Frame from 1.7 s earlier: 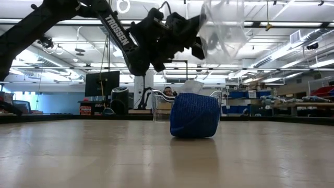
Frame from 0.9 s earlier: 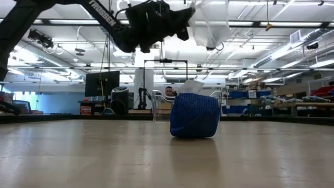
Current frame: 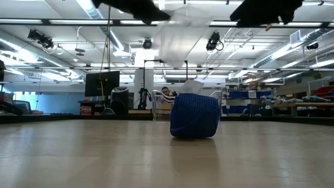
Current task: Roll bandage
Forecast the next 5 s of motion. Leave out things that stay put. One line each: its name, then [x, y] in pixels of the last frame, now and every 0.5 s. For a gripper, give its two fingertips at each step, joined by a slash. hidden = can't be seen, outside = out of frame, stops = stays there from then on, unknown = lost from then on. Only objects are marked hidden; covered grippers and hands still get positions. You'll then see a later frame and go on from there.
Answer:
blue bandage roll: [195, 115] [194, 115] [192, 116] [189, 116] [187, 116] [183, 116] [183, 60] [180, 33] [173, 41] [168, 42] [166, 44]
clear plastic zip bag: [182, 34] [152, 68] [149, 69] [146, 69] [145, 69] [144, 69] [140, 78] [144, 77] [142, 66] [131, 55] [135, 47]
robot's left gripper: [172, 18]/[172, 18] [141, 52]/[141, 52] [136, 50]/[136, 50] [135, 49]/[135, 49] [136, 48]/[136, 48] [136, 48]/[136, 48] [133, 54]/[133, 54] [136, 57]/[136, 57] [142, 44]/[142, 44] [144, 38]/[144, 38] [148, 30]/[148, 30]
robot's right gripper: [232, 16]/[238, 23] [225, 43]/[216, 57] [202, 88]/[197, 93] [206, 109]/[198, 107] [194, 113]/[190, 109] [190, 113]/[191, 114] [191, 55]/[191, 58] [185, 32]/[186, 32] [180, 38]/[180, 39] [172, 38]/[175, 40] [171, 39]/[174, 42]

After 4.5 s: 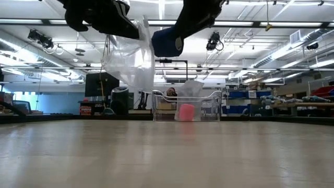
blue bandage roll: [168, 42] [166, 44] [155, 37] [157, 42] [158, 26] [154, 24] [151, 22] hidden hidden hidden hidden
clear plastic zip bag: [131, 55] [135, 47] [130, 37] [132, 34] [133, 33] [138, 25] [140, 17] [142, 9] [144, 2] hidden [139, 1]
robot's left gripper: [144, 38]/[144, 38] [148, 30]/[148, 30] [151, 25]/[151, 25] [150, 21]/[150, 21] [151, 16]/[151, 16] [160, 9]/[160, 8] [161, 6]/[161, 6] outside outside outside outside
robot's right gripper: [172, 38]/[175, 40] [171, 39]/[174, 42] [162, 30]/[163, 35] [164, 36]/[166, 41] [165, 22]/[167, 29] [160, 15]/[162, 23] [155, 18]/[159, 27] outside outside outside outside

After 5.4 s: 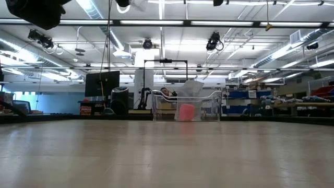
clear plastic zip bag: [139, 1] [163, 2] [175, 3] [169, 2] [168, 2] [171, 2] [174, 2] stops

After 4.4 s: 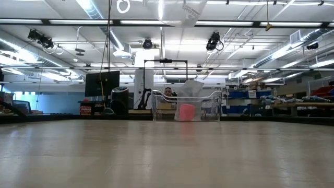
blue bandage roll: hidden hidden hidden hidden [179, 30] [168, 53] [165, 58] [163, 81] [166, 80] [168, 79] [170, 77]
clear plastic zip bag: [175, 2] [175, 2] [175, 5] [173, 13] [171, 20] [164, 37] [163, 41] [162, 56] [165, 54] [167, 53] [170, 51]
robot's left gripper: outside outside outside outside outside [158, 12]/[158, 12] [158, 15]/[158, 15] [160, 35]/[160, 35] [162, 29]/[162, 29] [162, 28]/[162, 28] [163, 26]/[163, 26]
robot's right gripper: outside outside outside outside outside outside outside outside/[158, 3] outside/[163, 5] [162, 3]/[162, 8] outside/[160, 4]

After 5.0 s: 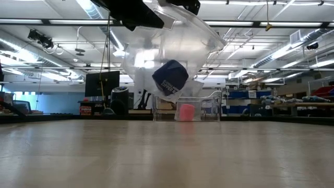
blue bandage roll: [170, 77] [170, 74] [170, 71] [172, 71] [179, 82] [177, 81] [167, 72] [132, 42] [139, 50] [142, 75] [145, 99]
clear plastic zip bag: [170, 51] [170, 49] [170, 47] [173, 47] [182, 52] [181, 51] [175, 45] [151, 21] [153, 27] [156, 62] [158, 97]
robot's left gripper: [163, 26]/[163, 26] [166, 20]/[166, 20] [166, 19]/[166, 16] [172, 0]/outside [173, 3]/outside outside outside outside outside outside outside
robot's right gripper: outside/[160, 4] [164, 5]/[164, 7] [170, 4]/[170, 5] outside/[172, 0] outside/[173, 0] outside [179, 1]/[179, 2] [187, 5]/[187, 6] [193, 9]/[193, 10] [194, 6]/[194, 8] [225, 2]/[216, 12]

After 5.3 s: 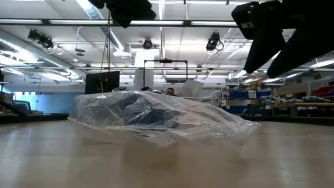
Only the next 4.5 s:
blue bandage roll: [147, 114] [147, 114] [129, 114] [150, 108] [179, 113] [208, 118] [207, 118] [182, 116] stops
clear plastic zip bag: [159, 119] [159, 119] [140, 119] [149, 68] [167, 96] [184, 125] [183, 128] [163, 120] stops
robot's left gripper: [154, 16]/[149, 8] [156, 28]/[152, 22] [157, 28]/[153, 22] [153, 6]/outside outside outside outside outside [125, 21]/[119, 13] [123, 30]/[117, 22]
robot's right gripper: [265, 73]/[245, 70] [252, 133]/[232, 117] [230, 133]/[223, 126] [218, 61]/[218, 61] outside [275, 52]/[247, 61] [224, 84]/[213, 89] [187, 73]/[186, 75] [234, 37]/[220, 46] [235, 111]/[217, 103]

